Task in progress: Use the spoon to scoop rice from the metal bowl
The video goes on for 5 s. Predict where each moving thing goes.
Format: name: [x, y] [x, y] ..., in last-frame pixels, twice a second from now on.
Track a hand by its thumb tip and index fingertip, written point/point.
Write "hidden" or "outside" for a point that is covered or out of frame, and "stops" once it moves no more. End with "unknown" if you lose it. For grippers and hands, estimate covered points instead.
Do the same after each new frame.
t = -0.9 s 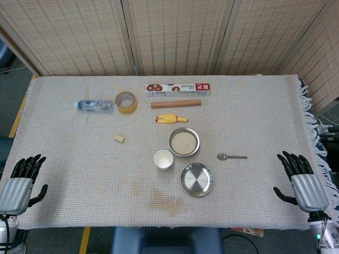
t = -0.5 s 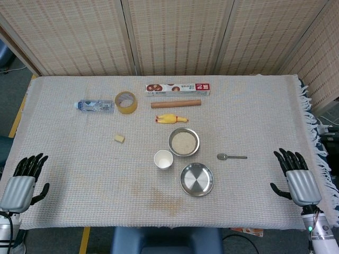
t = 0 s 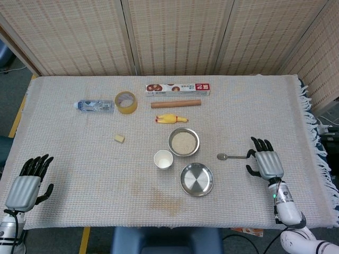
metal spoon: [232, 157] [232, 157] [232, 157] [232, 158] [233, 159] [234, 158] [232, 150] [220, 137] [207, 133] [199, 134] [194, 137]
right robot hand: [247, 166]/[247, 157] [234, 160]/[235, 154] [234, 160]/[234, 155] [234, 160]/[234, 156] [234, 161]/[235, 158] [235, 159]/[236, 156] [234, 152]/[234, 148] [223, 139]/[221, 135] [206, 135]/[203, 131] [198, 137]/[196, 133] [193, 139]/[191, 135]

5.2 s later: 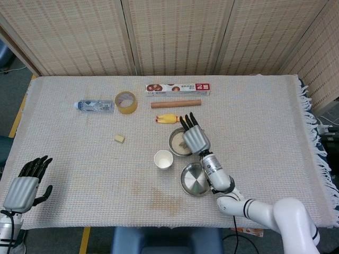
metal spoon: [192, 139] [191, 141] [195, 142] [195, 141] [183, 145] [173, 149] [169, 148] [167, 147] [168, 148] [183, 155] [200, 172]
right robot hand: [192, 140]/[190, 137] [193, 142]/[191, 138] [198, 143]/[197, 139] [198, 142]/[197, 138] [186, 146]/[185, 142] [175, 150]/[172, 146] [172, 149]/[168, 146] [169, 148]/[165, 146] [170, 149]/[167, 147] [186, 156]/[183, 152] [205, 172]/[202, 168]

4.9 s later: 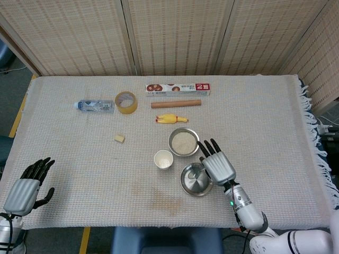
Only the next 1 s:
metal spoon: [201, 171] [197, 177] [197, 178]
left robot hand: [53, 188]/[55, 160] [51, 187]/[52, 160] [48, 187]/[48, 159]
right robot hand: [206, 171]/[203, 166] [200, 176]/[197, 173] [208, 175]/[199, 156]

